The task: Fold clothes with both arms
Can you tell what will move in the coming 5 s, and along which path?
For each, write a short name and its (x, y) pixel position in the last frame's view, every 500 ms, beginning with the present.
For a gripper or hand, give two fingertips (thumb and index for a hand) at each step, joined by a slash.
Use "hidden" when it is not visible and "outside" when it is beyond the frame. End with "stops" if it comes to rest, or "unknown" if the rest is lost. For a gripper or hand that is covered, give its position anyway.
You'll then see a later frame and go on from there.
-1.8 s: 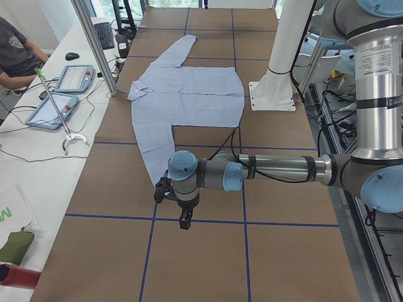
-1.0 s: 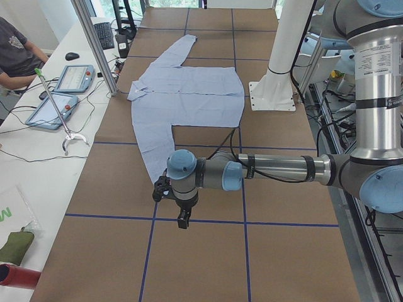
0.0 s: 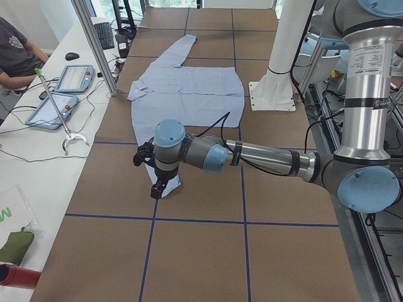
person's hand with wristwatch: outside outside outside outside outside outside outside outside (41, 64)/(43, 67) (54, 67)/(58, 69) (55, 66)/(58, 69)
robot's left gripper: (158, 196)/(170, 178) (150, 185)/(163, 167) (152, 185)/(165, 167) (152, 184)/(165, 166) stops
robot's right gripper: (199, 9)/(199, 5) (196, 16)/(196, 12) (196, 26)/(197, 22) (195, 33)/(196, 28) (194, 37)/(195, 33) (195, 38)/(195, 34) (195, 38)/(196, 34) (195, 38)/(196, 35) stops

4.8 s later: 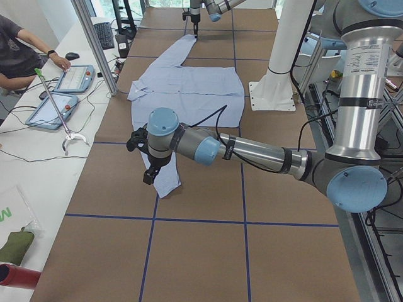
person's hand with wristwatch: (62, 68)/(66, 70) (45, 64)/(46, 68) (28, 60)/(28, 65) outside outside outside outside outside outside outside outside
robot's left gripper: (151, 181)/(164, 163) (151, 181)/(164, 163) (151, 180)/(163, 163) (151, 181)/(163, 163) (151, 182)/(163, 164) (151, 183)/(163, 165) (150, 185)/(163, 167) (149, 188)/(162, 170) (149, 189)/(162, 171) stops
robot's right gripper: (197, 39)/(197, 37) (196, 38)/(196, 38) (195, 33)/(195, 33) (193, 29)/(193, 28) (184, 30)/(183, 30) (176, 42)/(176, 42) (169, 51)/(169, 51) (164, 61)/(164, 60) (164, 68)/(164, 68) (166, 73)/(166, 73) (169, 78)/(169, 78)

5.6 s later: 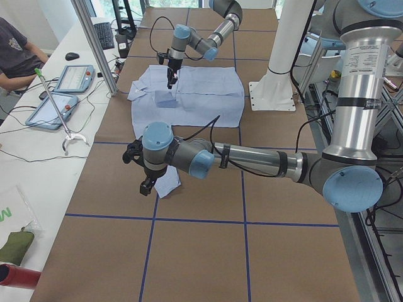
robot's left gripper: (148, 191)/(161, 173) (148, 193)/(161, 174) (147, 194)/(157, 174) (156, 193)/(160, 174) (168, 188)/(167, 171) (174, 189)/(171, 174) (173, 193)/(171, 182) (172, 193)/(170, 185) stops
robot's right gripper: (170, 89)/(169, 88) (174, 96)/(171, 89) (180, 83)/(177, 75) (185, 59)/(184, 51) (185, 41)/(184, 33) (185, 30)/(183, 23) stops

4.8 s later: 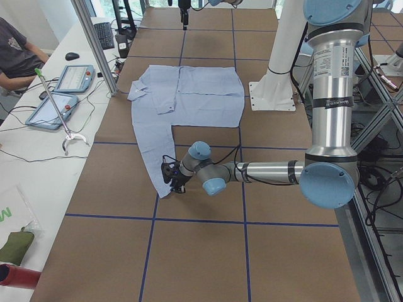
light blue long-sleeved shirt: (179, 108) (179, 108) (181, 106) (182, 103) (185, 100) (187, 97) stops
robot's left gripper: (173, 191)/(172, 186) (173, 187)/(173, 187) (172, 170)/(172, 170) (168, 129)/(168, 129) (167, 92)/(167, 92) (167, 65)/(167, 65) (172, 56)/(172, 56) (176, 66)/(176, 66) (185, 69)/(185, 69) (189, 73)/(186, 63) (194, 77)/(192, 66)
robot's right gripper: (185, 31)/(183, 23) (185, 31)/(183, 23) (185, 31)/(183, 23) (187, 31)/(184, 23) (190, 30)/(188, 23) (193, 23)/(190, 16) (193, 20)/(191, 13) (193, 20)/(191, 13) (193, 20)/(191, 13) (194, 20)/(191, 14) (195, 21)/(193, 15)

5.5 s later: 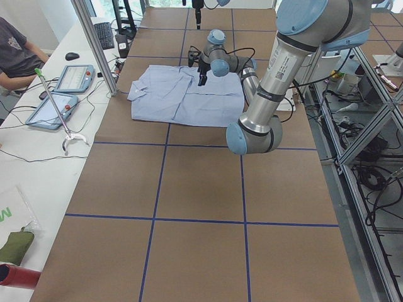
robot's left gripper: (199, 86)/(199, 73) (202, 91)/(202, 78) stops
robot's right gripper: (199, 30)/(198, 25) (212, 41)/(212, 36) (225, 56)/(225, 50) (232, 66)/(232, 60) (233, 69)/(232, 62) (234, 71)/(233, 64) (235, 71)/(235, 66) stops

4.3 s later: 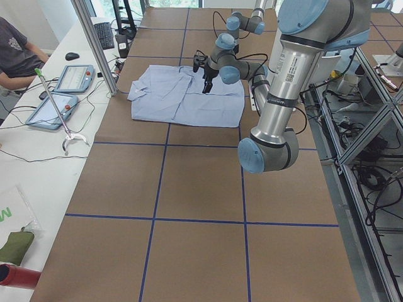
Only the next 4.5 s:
robot's left gripper: (204, 93)/(204, 80) (204, 93)/(204, 80) (203, 93)/(204, 80) (203, 94)/(204, 80) (203, 94)/(204, 80) (203, 95)/(203, 82) (207, 107)/(206, 94) (221, 117)/(219, 105) (227, 124)/(224, 113) (228, 126)/(226, 117)
robot's right gripper: (233, 71)/(234, 66) (233, 71)/(233, 67) (233, 70)/(234, 68) (233, 70)/(233, 68) (233, 69)/(233, 69) (232, 69)/(232, 69) (230, 67)/(230, 67) (229, 65)/(229, 65) stops

